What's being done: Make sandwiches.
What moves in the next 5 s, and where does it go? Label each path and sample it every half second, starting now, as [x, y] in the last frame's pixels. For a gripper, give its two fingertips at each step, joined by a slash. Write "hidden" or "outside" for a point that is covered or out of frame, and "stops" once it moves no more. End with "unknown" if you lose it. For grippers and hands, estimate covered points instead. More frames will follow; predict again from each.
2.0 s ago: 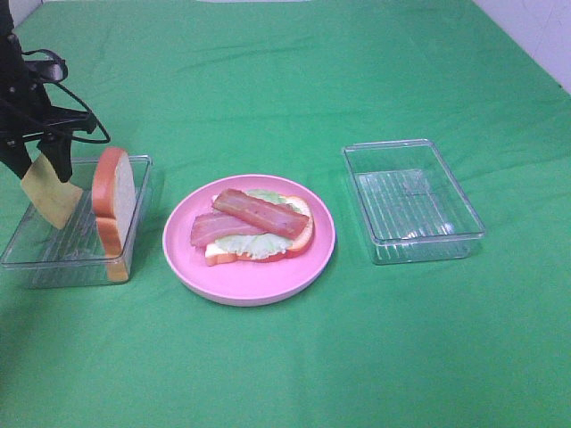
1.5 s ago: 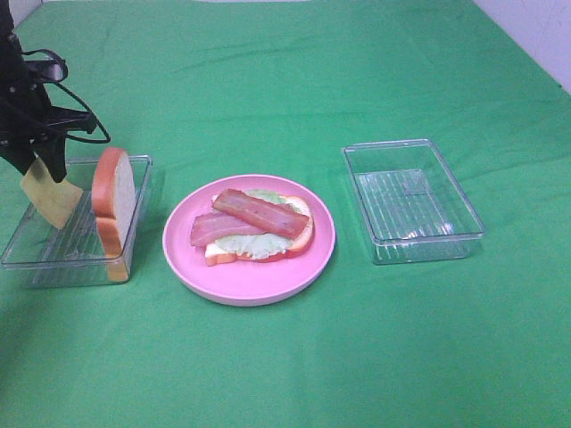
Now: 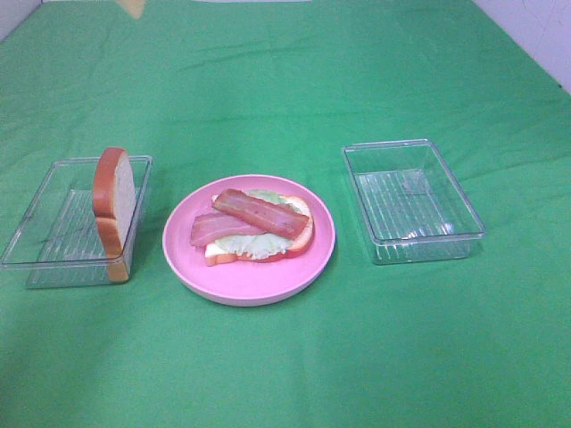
yellow cheese slice: [128, 3] [243, 38] [264, 129] [284, 214] [270, 209] [259, 214] stops
black robot gripper: outside outside outside [273, 202]/[281, 208] [254, 197]/[260, 202] [223, 174]/[273, 184] [160, 130]/[240, 145] [73, 93]/[169, 109] [45, 176]/[143, 185] [62, 203]/[142, 209] [79, 209]/[125, 215]

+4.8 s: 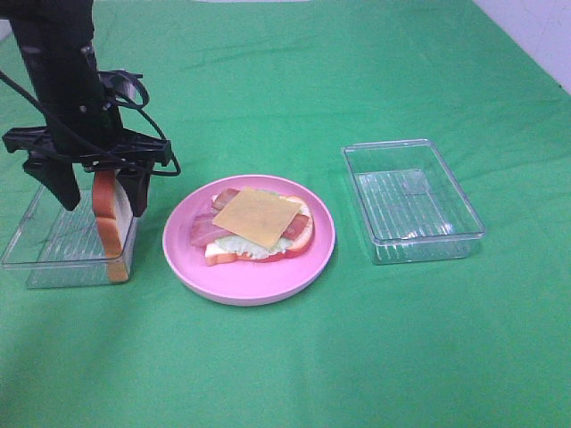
white bread slice: [114, 211] [101, 214] [97, 173] [132, 91] [254, 123] [278, 158] [270, 189] [267, 194] [256, 201] [251, 211] [251, 212]
black robot gripper: [71, 210]/[138, 217] [84, 204]/[109, 211] [76, 165]/[103, 172] [108, 86]/[136, 90] [230, 127]/[253, 119] [254, 165]/[275, 155] [249, 194]/[269, 184] [244, 200]/[268, 188] [218, 207]/[281, 179] [149, 170]/[218, 162] [18, 101]/[64, 102]

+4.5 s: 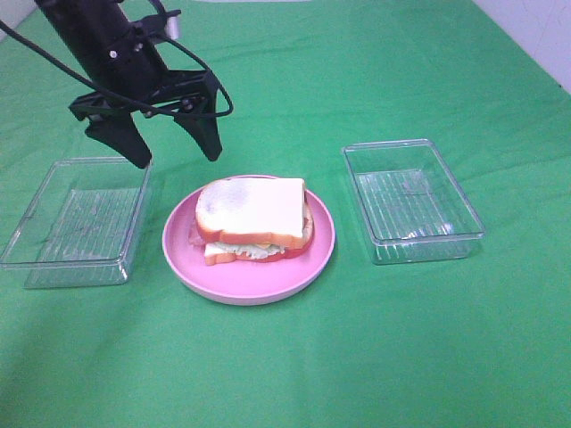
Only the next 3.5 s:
black robot gripper: [145, 168]/[214, 160] [9, 97]/[53, 98] outside outside outside outside outside outside

